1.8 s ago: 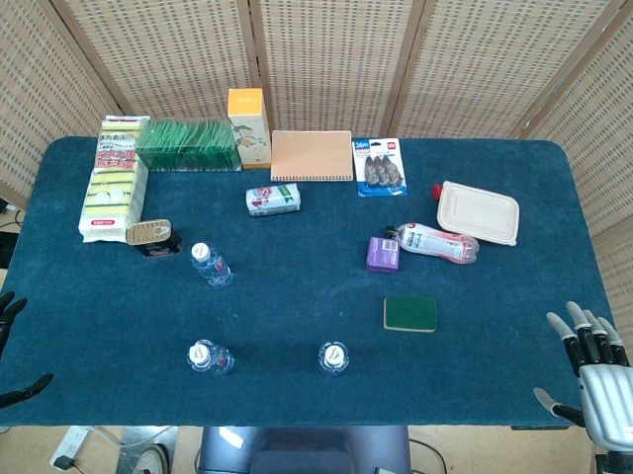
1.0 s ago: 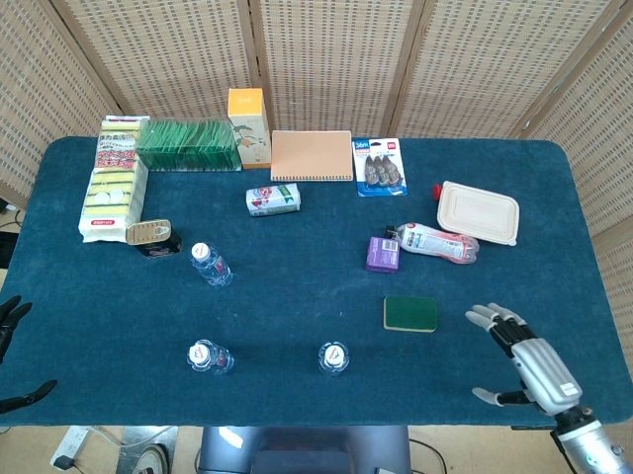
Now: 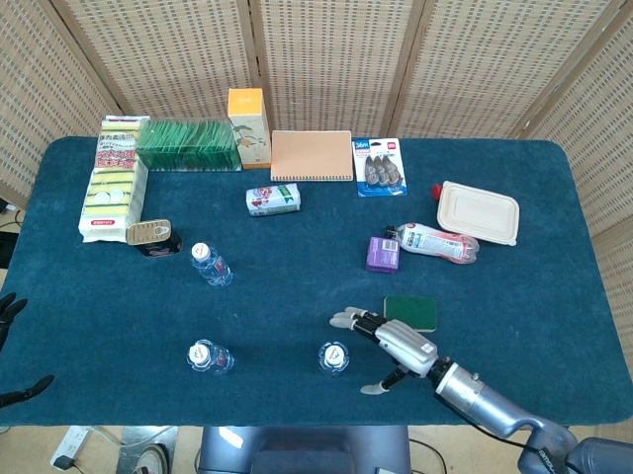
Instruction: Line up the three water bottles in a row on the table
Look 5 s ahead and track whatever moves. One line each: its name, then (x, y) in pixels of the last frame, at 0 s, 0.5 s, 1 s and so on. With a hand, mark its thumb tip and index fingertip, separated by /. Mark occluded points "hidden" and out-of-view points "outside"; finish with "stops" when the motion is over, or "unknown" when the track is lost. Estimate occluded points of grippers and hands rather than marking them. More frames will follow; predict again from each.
clear water bottle with white cap: (333, 358) (333, 358) (345, 358) (357, 359) (347, 322) (333, 289) (331, 283) (344, 285) (351, 283) stops
left robot hand: (53, 376)/(27, 299) (53, 375)/(27, 299) (53, 377)/(28, 300) (53, 378)/(26, 301) (55, 379)/(29, 302) (55, 378)/(30, 301) (54, 378)/(29, 301) (54, 379)/(30, 301) (56, 380)/(31, 303) (69, 385)/(55, 305) (106, 389)/(106, 310)
right robot hand: (361, 390)/(330, 322) (331, 397)/(301, 338) (326, 371)/(320, 356) (331, 360)/(327, 354) (320, 323)/(314, 315) (308, 292)/(301, 281) (302, 286)/(293, 269) (309, 291)/(295, 259) (325, 293)/(310, 247) (392, 319)/(382, 254) (487, 373)/(492, 296)

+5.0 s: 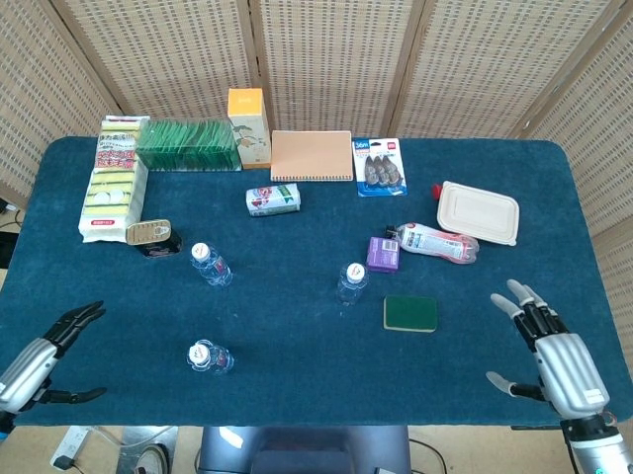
clear water bottle with white cap: (211, 357) (211, 357) (211, 357) (211, 357) (210, 352) (244, 306) (278, 281) (297, 278) (304, 283) (297, 287) (297, 287)
left robot hand: (106, 389)/(106, 310) (159, 394)/(167, 316) (191, 386)/(199, 311) (223, 383)/(229, 315) (226, 359)/(229, 348) (256, 319)/(263, 306) (288, 297)/(297, 283) (307, 293)/(315, 279) (321, 293)/(329, 255) (318, 295)/(313, 231) (266, 277)/(253, 201)
right robot hand: (487, 373)/(492, 296) (500, 403)/(508, 324) (500, 400)/(510, 322) (508, 397)/(523, 318) (510, 396)/(525, 316) (507, 397)/(520, 317) (502, 395)/(514, 315) (502, 392)/(513, 313) (506, 392)/(519, 312) (507, 394)/(518, 314) (501, 399)/(509, 319)

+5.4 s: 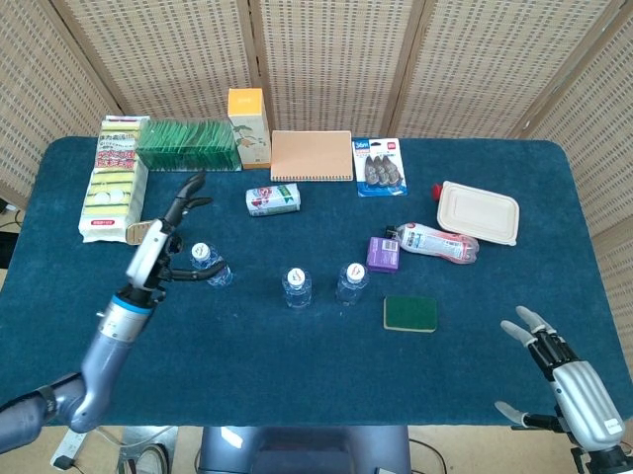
clear water bottle with white cap: (212, 266) (212, 266) (212, 266) (213, 270) (218, 281) (230, 294) (241, 296) (241, 293) (240, 295) (232, 293) (231, 293)
left robot hand: (226, 263)/(205, 178) (190, 276)/(164, 207) (206, 284)/(183, 228) (223, 281)/(214, 250) (231, 286)/(235, 276) (243, 304)/(249, 292) (250, 311)/(258, 297) (250, 308)/(258, 288) (254, 306)/(259, 263) (250, 313)/(241, 251) (230, 313)/(215, 246)

